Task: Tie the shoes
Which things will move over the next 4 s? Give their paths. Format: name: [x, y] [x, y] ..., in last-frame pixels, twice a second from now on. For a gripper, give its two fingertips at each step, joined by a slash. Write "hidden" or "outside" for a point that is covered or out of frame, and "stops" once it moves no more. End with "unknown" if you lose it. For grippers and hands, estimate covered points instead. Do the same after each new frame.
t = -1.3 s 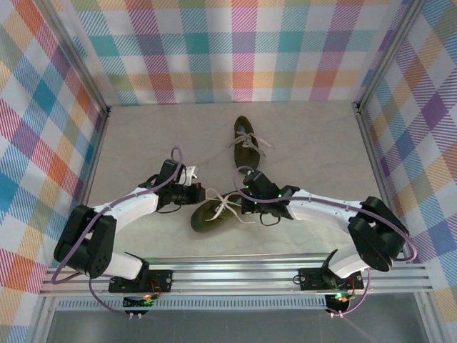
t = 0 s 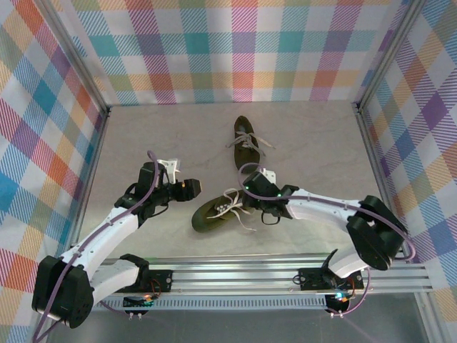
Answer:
olive green shoe with white laces: [218, 212] [214, 192] [210, 172] [207, 157] [208, 148] [208, 146] [218, 146] stops
robot's left gripper: [185, 184]/[199, 183] [179, 182]/[194, 181] [168, 175]/[185, 172] [166, 178]/[183, 174] [164, 178]/[182, 170] [177, 155]/[180, 154] [200, 161]/[203, 160] [137, 166]/[162, 157] [140, 178]/[164, 174]
robot's right gripper: [250, 193]/[266, 196] [261, 188]/[261, 188] [244, 155]/[244, 155] [225, 117]/[225, 117] [220, 111]/[230, 105] [267, 150]/[280, 151] [300, 167]/[315, 171] [309, 178]/[336, 183] [308, 168]/[332, 169]

